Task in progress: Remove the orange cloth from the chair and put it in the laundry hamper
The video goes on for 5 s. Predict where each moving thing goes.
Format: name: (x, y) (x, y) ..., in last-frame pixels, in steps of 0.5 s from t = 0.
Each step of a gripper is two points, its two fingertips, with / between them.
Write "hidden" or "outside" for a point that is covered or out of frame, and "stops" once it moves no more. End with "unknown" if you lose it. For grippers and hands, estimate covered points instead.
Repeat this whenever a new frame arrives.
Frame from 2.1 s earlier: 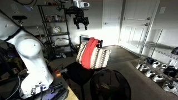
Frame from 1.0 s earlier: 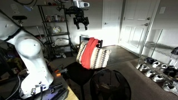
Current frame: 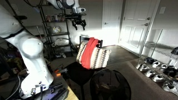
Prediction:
gripper: (84, 30)/(77, 30) (82, 32)/(76, 32) (83, 32)/(76, 32) (82, 32)/(76, 33) (81, 35)/(75, 36) (88, 38)/(83, 38) (91, 38)/(87, 39) (94, 40)/(89, 40) (96, 42)/(92, 42) (96, 43)/(92, 43) (95, 43)/(93, 43)

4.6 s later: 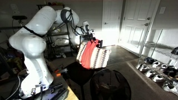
orange cloth: (89, 53) (89, 53) (89, 53) (88, 49) (88, 45) (88, 44) (90, 45) (93, 46) (96, 50) (101, 53) (103, 54)
gripper: (95, 43)/(92, 43) (94, 43)/(93, 43) (94, 43)/(94, 43) (91, 37)/(91, 37) (88, 32)/(88, 32) (87, 30)/(87, 30) (89, 28)/(89, 28) (92, 31)/(92, 30) (97, 35)/(97, 35) (100, 37)/(100, 37) (103, 39)/(103, 39)

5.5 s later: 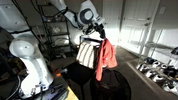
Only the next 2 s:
orange cloth: (106, 57) (106, 57) (111, 58) (112, 69) (110, 82)
gripper: (107, 41)/(107, 41) (106, 42)/(106, 42) (111, 43)/(111, 43) (113, 44)/(113, 44) (112, 43)/(113, 40)

